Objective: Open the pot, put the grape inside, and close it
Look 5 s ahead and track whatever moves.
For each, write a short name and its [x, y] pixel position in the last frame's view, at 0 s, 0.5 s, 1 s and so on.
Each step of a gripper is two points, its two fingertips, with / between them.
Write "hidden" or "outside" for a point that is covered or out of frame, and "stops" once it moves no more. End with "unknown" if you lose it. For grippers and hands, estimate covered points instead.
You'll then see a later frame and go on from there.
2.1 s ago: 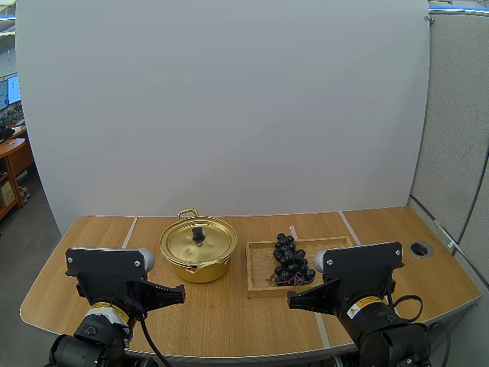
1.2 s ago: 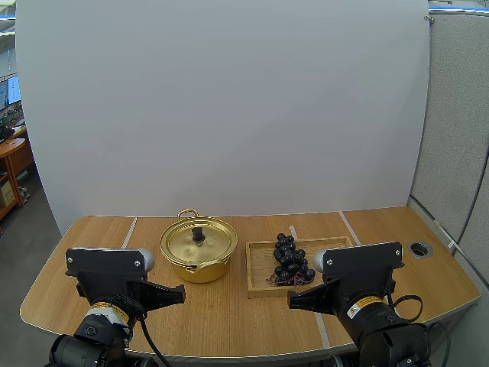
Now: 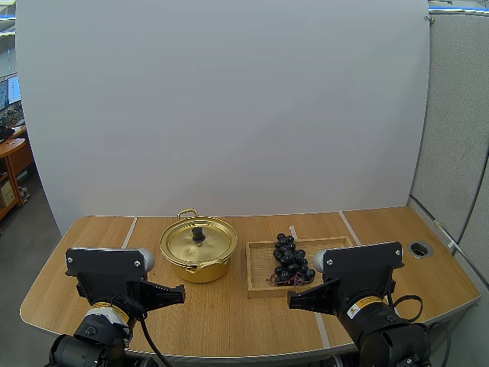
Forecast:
left gripper: [142, 280]/[139, 280] [118, 219]/[114, 219] [94, 159]/[90, 158] [90, 135]/[85, 134] [115, 167]/[111, 167] [141, 199]/[138, 199] [155, 221]/[141, 217] [166, 231]/[128, 221] [164, 236]/[131, 218] [173, 239]/[147, 223] [196, 212]/[170, 193]
right gripper: [324, 280]/[327, 280] [335, 231]/[339, 231] [346, 182]/[351, 182] [348, 163]/[353, 163] [337, 191]/[341, 191] [325, 219]/[329, 219] [319, 227]/[335, 226] [303, 230]/[352, 226] [302, 230]/[351, 227] [296, 229]/[344, 228] [295, 232]/[343, 228]

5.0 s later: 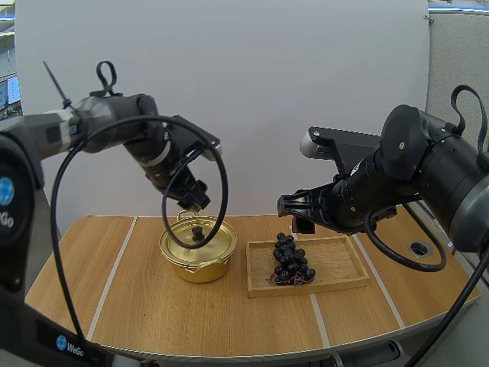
gold pot lid with black knob: [199, 241] [199, 241] [199, 241] [196, 230] [184, 173] [171, 116] [150, 59] [115, 0] hidden hidden hidden
left gripper: [196, 212]/[170, 193] [209, 229]/[186, 213] [205, 234]/[190, 224] [199, 226]/[191, 221] [187, 170]/[178, 165] [175, 114]/[165, 109] [167, 81]/[157, 76] outside outside outside outside
right gripper: [295, 232]/[343, 228] [295, 232]/[343, 228] [295, 232]/[343, 228] [295, 232]/[343, 228] [295, 232]/[343, 228] [295, 232]/[343, 228] [294, 232]/[342, 229] [291, 232]/[339, 229] [283, 227]/[322, 228] [279, 235]/[313, 234] [278, 250]/[309, 250]

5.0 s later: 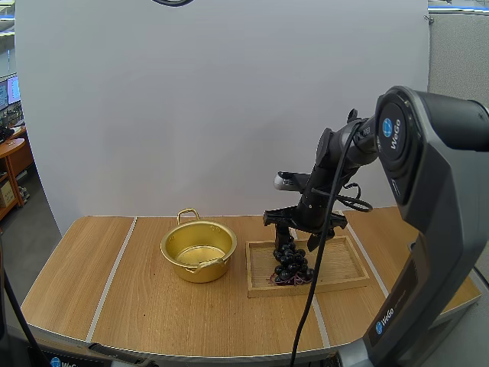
bunch of dark grapes: [291, 262] [291, 262] [291, 262] [290, 263] [288, 261] [278, 252] [260, 240] [269, 238] [278, 236] [286, 235] [285, 235]
right gripper: [278, 250]/[309, 250] [276, 257]/[306, 255] [273, 262]/[302, 260] [274, 264]/[299, 262] [278, 260]/[287, 258] [270, 239]/[275, 239] [257, 223]/[261, 223] [266, 222]/[270, 222] [275, 221]/[279, 221] [283, 220]/[286, 220] [282, 220]/[286, 220]

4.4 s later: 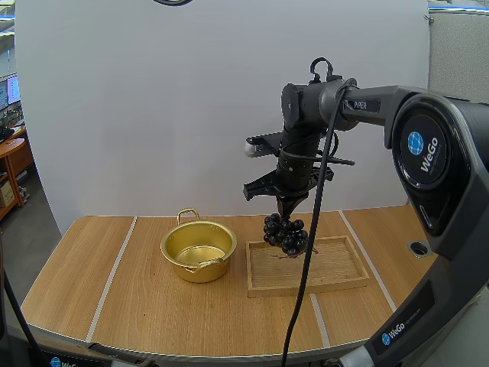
bunch of dark grapes: [286, 235] [285, 235] [284, 235] [260, 218] [216, 212] [213, 227] [210, 233] [206, 242] [202, 248] [201, 250] [200, 253]
right gripper: [283, 220]/[287, 220] [282, 220]/[286, 220] [281, 220]/[285, 220] [257, 202]/[261, 202] [217, 194]/[220, 194] [205, 212]/[209, 212] [202, 220]/[206, 220] [197, 229]/[201, 229] [193, 236]/[198, 235] [187, 240]/[200, 238] [181, 244]/[202, 240]

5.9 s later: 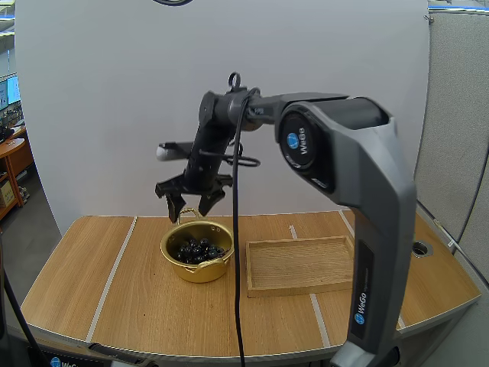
gold pot lid with black knob: hidden hidden hidden hidden hidden hidden hidden hidden [129, 54] [154, 147] [174, 196]
left gripper: outside outside outside outside outside outside outside outside [133, 52]/[121, 47] [158, 146]/[148, 142] [178, 194]/[169, 189]
right gripper: [173, 222]/[202, 216] [183, 182]/[217, 173] [218, 166]/[259, 155] [253, 195]/[300, 184] [277, 240]/[300, 232] [302, 237]/[307, 236] stops

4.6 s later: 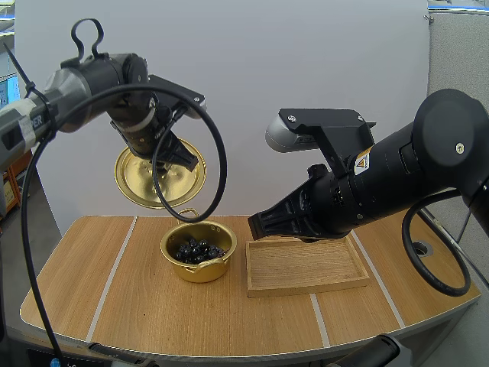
gold pot lid with black knob: [160, 172] [179, 204] [186, 219] [189, 224] stops
left gripper: [165, 171]/[155, 167] [183, 202]/[174, 197] [189, 217]/[181, 213] [194, 221]/[185, 216] [198, 217]/[181, 207] [193, 181]/[168, 168] [188, 154]/[158, 140] [189, 159]/[159, 144] [202, 203]/[176, 190] [206, 222]/[182, 210] [202, 222]/[184, 215]

